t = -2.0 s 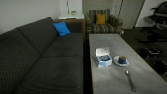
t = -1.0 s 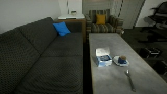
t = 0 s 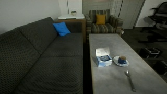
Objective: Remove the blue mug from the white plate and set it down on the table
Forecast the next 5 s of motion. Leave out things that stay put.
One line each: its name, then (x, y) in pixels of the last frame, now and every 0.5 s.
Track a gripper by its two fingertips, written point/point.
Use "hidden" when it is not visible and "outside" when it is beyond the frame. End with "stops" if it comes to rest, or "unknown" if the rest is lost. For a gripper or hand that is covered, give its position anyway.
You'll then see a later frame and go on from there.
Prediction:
gripper: outside outside (158, 10)/(147, 14) (151, 21)/(140, 26) (148, 27)/(138, 31) (143, 35)/(134, 38) (138, 47)/(130, 50) (135, 54)/(128, 57) (130, 52)/(122, 54) (129, 57)/(121, 59) (131, 60)/(123, 62)

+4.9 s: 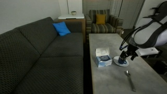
blue mug: (122, 60) (122, 60) (122, 60) (122, 60) (122, 60) (122, 60) (123, 59) (123, 58) (122, 57) (121, 59) (120, 62)
gripper: (131, 60)/(123, 61) (130, 62)/(122, 63) (129, 62)/(122, 63) (127, 62)/(123, 63) (126, 63)/(124, 63) (125, 63)/(124, 63) (126, 63)/(125, 63) (127, 61)/(126, 61) (124, 61)/(123, 61) (125, 61)/(123, 62) (123, 66)/(121, 66)

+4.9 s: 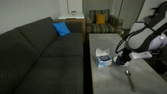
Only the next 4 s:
blue mug: (120, 61) (120, 66) (121, 71) (120, 74) (121, 77) (121, 76) (121, 76) (121, 75) (119, 74)
gripper: (123, 64)/(122, 65) (124, 69)/(122, 69) (125, 75)/(123, 75) (124, 79)/(123, 79) (125, 81)/(124, 81) (125, 80)/(123, 80) (125, 79)/(124, 80) (126, 78)/(125, 79) (123, 77)/(122, 77)

